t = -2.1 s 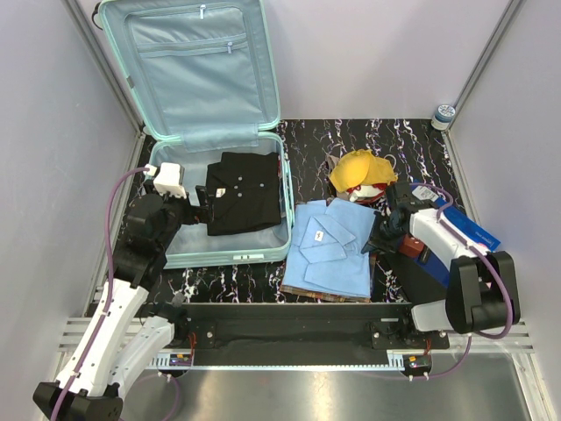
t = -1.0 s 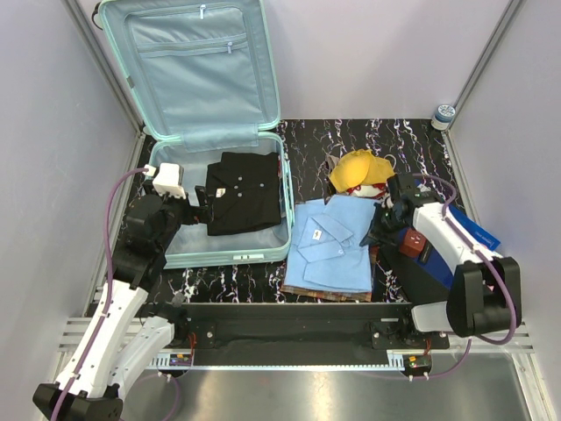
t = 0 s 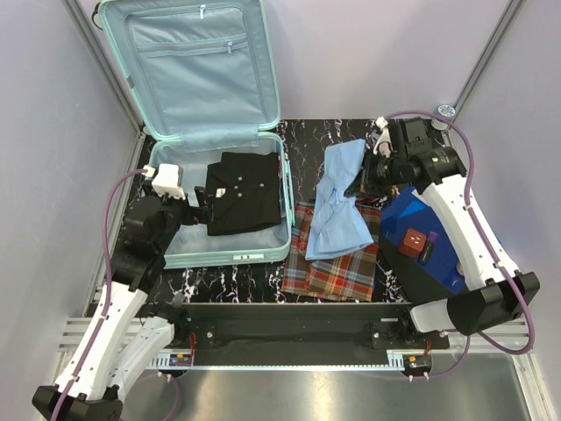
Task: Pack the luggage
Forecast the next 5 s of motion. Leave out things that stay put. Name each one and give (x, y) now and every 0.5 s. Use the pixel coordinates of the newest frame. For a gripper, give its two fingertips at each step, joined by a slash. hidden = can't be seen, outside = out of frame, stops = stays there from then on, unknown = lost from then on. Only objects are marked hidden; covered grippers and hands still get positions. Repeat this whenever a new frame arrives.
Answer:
light blue folded shirt: (339, 204) (340, 205) (345, 222) (351, 231) (355, 231) stops
robot's left gripper: (180, 192)/(212, 196) (179, 192)/(212, 196) (188, 193)/(220, 199) (238, 191)/(266, 202) (284, 199)/(308, 212) (304, 204)/(326, 216) (314, 208)/(336, 219) (316, 217)/(337, 227) (316, 219)/(338, 227) (317, 223)/(340, 231) (326, 224)/(341, 229)
robot's right gripper: (347, 194)/(347, 194) (345, 195)/(345, 195) (360, 230)/(360, 230) (367, 233)/(385, 240) (374, 235)/(396, 249) (373, 232)/(389, 245) (373, 234)/(385, 244) stops

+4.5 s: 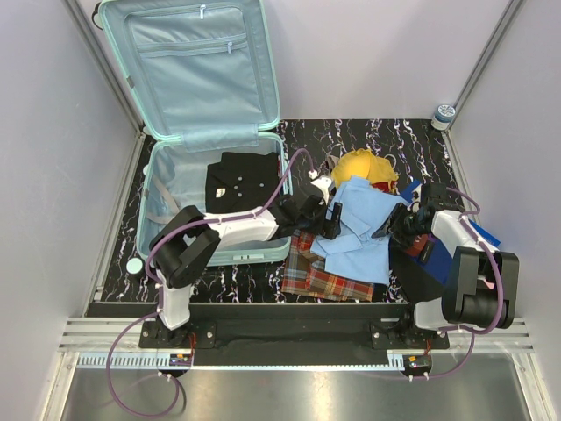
light blue folded shirt: (358, 231) (358, 230) (359, 229) (332, 215) (297, 196) (262, 178) (246, 190) stops
robot's left gripper: (317, 223)/(340, 231) (326, 224)/(341, 229) (336, 228)/(336, 228) (334, 211)/(334, 211) (287, 179)/(287, 179) (230, 181)/(230, 181) (217, 193)/(217, 193) (197, 193)/(219, 187) (197, 192)/(216, 186) (208, 187)/(216, 185) (216, 181)/(216, 181)
robot's right gripper: (373, 235)/(382, 244) (373, 236)/(382, 243) (377, 239)/(378, 240) (374, 222)/(374, 222) (338, 187)/(338, 187) (280, 175)/(280, 175) (262, 186)/(263, 186) (259, 179)/(280, 184) (255, 181)/(270, 181) (247, 194)/(261, 194) (256, 196)/(271, 195)

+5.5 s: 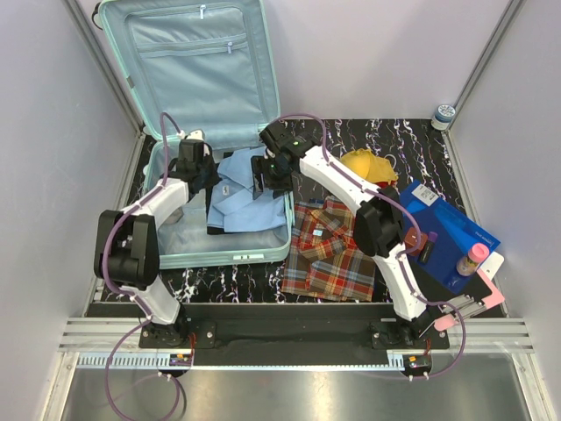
red plaid folded shirt: (331, 250) (331, 250) (331, 250) (331, 250) (331, 250) (331, 250) (331, 250) (335, 250) (340, 250) (345, 251) (353, 251)
robot's left gripper: (217, 177)/(217, 177) (216, 171)/(216, 171) (210, 172)/(224, 168) (216, 170)/(238, 166) (237, 188)/(260, 186) (258, 200)/(283, 203) (270, 205)/(295, 211) (269, 208)/(295, 214) (268, 209)/(294, 215) (274, 210)/(299, 218) (312, 220)/(335, 230)
robot's right gripper: (255, 197)/(274, 197) (256, 168)/(274, 169) (257, 179)/(274, 179) (254, 179)/(273, 179) (263, 162)/(284, 163) (309, 182)/(333, 184) (351, 243)/(375, 249) (361, 242)/(378, 249) (364, 241)/(374, 246) (381, 244)/(381, 244) (397, 244)/(399, 244)

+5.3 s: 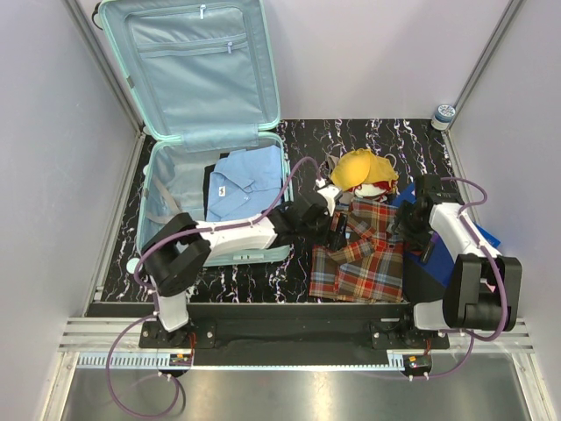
robot's left gripper: (325, 234)/(346, 243) (328, 236)/(346, 242) (340, 239)/(341, 239) (335, 240)/(335, 240) (328, 243)/(328, 243) (325, 244)/(325, 244) (315, 240)/(334, 244) (311, 238)/(331, 241) (309, 234)/(331, 238) (310, 237)/(330, 240) (325, 238)/(325, 238)
robot's right gripper: (388, 238)/(407, 248) (386, 236)/(405, 248) (384, 236)/(404, 247) (384, 235)/(404, 248) (382, 235)/(403, 247) (377, 238)/(396, 249) (385, 243)/(385, 244) stops

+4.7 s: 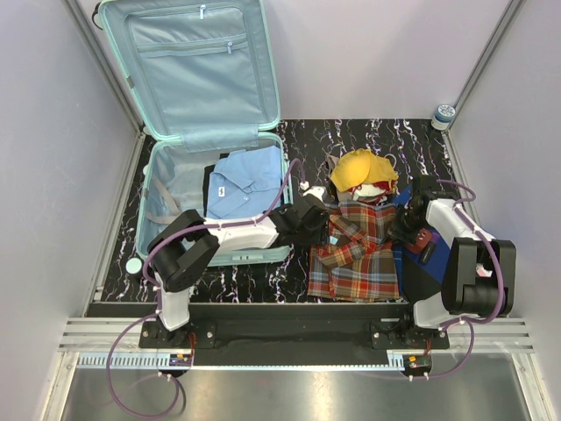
red plaid folded shirt: (355, 252) (355, 252) (358, 237) (339, 211) (293, 186) (258, 181) (248, 189) (239, 191) stops
robot's left gripper: (317, 237)/(328, 239) (326, 236)/(326, 236) (329, 225)/(329, 225) (310, 202)/(310, 202) (256, 173)/(256, 173) (214, 173)/(214, 173) (209, 182)/(209, 182) (209, 182)/(209, 181) (198, 183)/(198, 183) (203, 185)/(203, 185) (208, 187)/(210, 186)
robot's right gripper: (385, 244)/(385, 244) (385, 243)/(385, 243) (387, 230)/(387, 230) (375, 203)/(375, 203) (327, 171)/(327, 171) (285, 168)/(285, 168) (274, 174)/(274, 174) (272, 176)/(273, 176) (268, 173)/(287, 175) (266, 162)/(283, 162) (255, 177)/(271, 177)

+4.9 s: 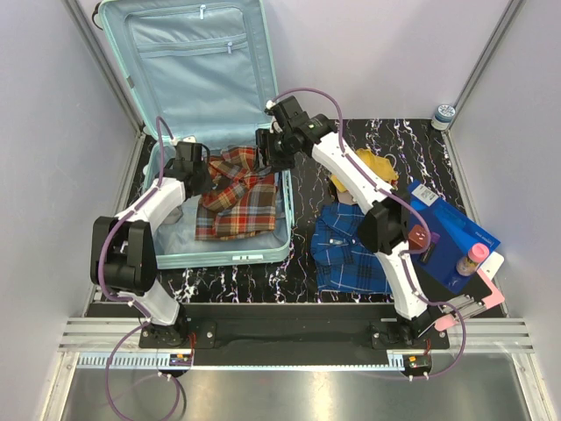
robot's left gripper: (208, 187)/(209, 187) (199, 189)/(219, 181) (203, 180)/(229, 173) (256, 180)/(283, 181) (323, 222)/(347, 234) (331, 232)/(354, 244) (327, 237)/(350, 247) (315, 236)/(339, 243) (316, 239)/(338, 244) (333, 243)/(333, 243) (333, 240)/(333, 240)
robot's right gripper: (254, 171)/(271, 172) (255, 183)/(271, 183) (251, 173)/(273, 173) (340, 184)/(365, 191) (377, 232)/(400, 247) (380, 236)/(403, 252) (384, 235)/(407, 252) (385, 235)/(401, 248) (385, 235)/(398, 246) (385, 237)/(390, 241) (388, 241)/(388, 241)

